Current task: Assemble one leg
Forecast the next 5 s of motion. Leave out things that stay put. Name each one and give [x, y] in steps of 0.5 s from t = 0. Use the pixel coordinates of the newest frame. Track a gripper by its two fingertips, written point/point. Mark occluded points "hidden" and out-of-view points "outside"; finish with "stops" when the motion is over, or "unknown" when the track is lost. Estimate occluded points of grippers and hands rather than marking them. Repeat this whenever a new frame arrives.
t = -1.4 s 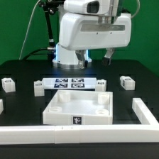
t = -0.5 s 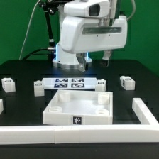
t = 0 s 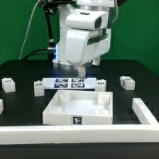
white square tabletop: [80, 108] [80, 108] [80, 108] [80, 108] [80, 108] [80, 107] [78, 107] [80, 108] [87, 110] [95, 113] [102, 114]
gripper: [84, 78]/[93, 72] [83, 82]/[88, 76] [92, 88]/[93, 81] [93, 95]/[95, 88] [88, 102]/[91, 93] [88, 99]/[90, 96] [89, 98]/[89, 97] [89, 98]/[89, 97] [91, 100]/[91, 99] [93, 101]/[93, 100] [103, 104]/[103, 103]

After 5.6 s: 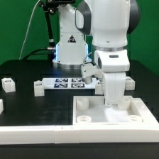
gripper: [107, 104]/[106, 102] [109, 108]/[105, 98] [109, 108]/[104, 97] [108, 87]/[106, 79] [106, 81]/[108, 74] [104, 79]/[117, 74] [110, 77]/[129, 75] [110, 78]/[128, 75] [118, 75]/[135, 72] [118, 80]/[135, 78] [117, 83]/[133, 81]

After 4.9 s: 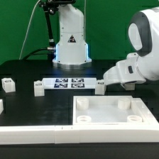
white table leg with tags: [128, 83] [125, 83] [125, 83] [124, 70] [125, 71] [121, 70] [117, 72] [123, 72] [127, 73] [129, 77] [130, 81]
gripper: [117, 83]/[134, 80] [119, 83]/[131, 81] [121, 83]/[129, 81] [121, 75]/[128, 73] [121, 70]/[128, 68] [117, 71]/[125, 69] [111, 71]/[119, 70] [116, 71]/[126, 69] [119, 71]/[129, 69] [124, 74]/[135, 72] [122, 79]/[133, 77]

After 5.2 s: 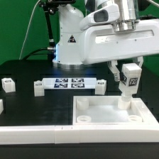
white table leg with tags: [130, 81] [133, 92] [135, 96] [137, 98] [137, 103] [137, 104] stops
gripper: [122, 80]/[133, 78] [125, 90]/[136, 88] [127, 94]/[139, 92] [129, 96]/[140, 94] [129, 103]/[140, 100] [128, 103]/[139, 101] [121, 104]/[146, 99] [123, 96]/[148, 91] [125, 95]/[149, 89] [124, 92]/[149, 84] [124, 95]/[150, 88]

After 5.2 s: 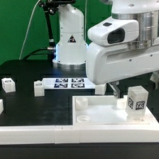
gripper: [122, 97]/[149, 89] [125, 99]/[141, 94] [127, 98]/[139, 95] [129, 97]/[143, 97] [130, 96]/[142, 99] [125, 94]/[152, 100] [120, 100]/[151, 99] [122, 103]/[148, 97] [124, 104]/[146, 96] [130, 102]/[141, 98] [129, 101]/[143, 100]

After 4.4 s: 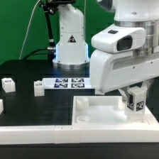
gripper: [130, 102]/[140, 98] [129, 101]/[143, 100] [130, 99]/[143, 102] [131, 99]/[142, 103] [125, 98]/[155, 102] [128, 100]/[158, 99] [126, 104]/[148, 97] [132, 102]/[143, 99] [131, 102]/[143, 100] [129, 100]/[143, 102] [130, 99]/[142, 103]

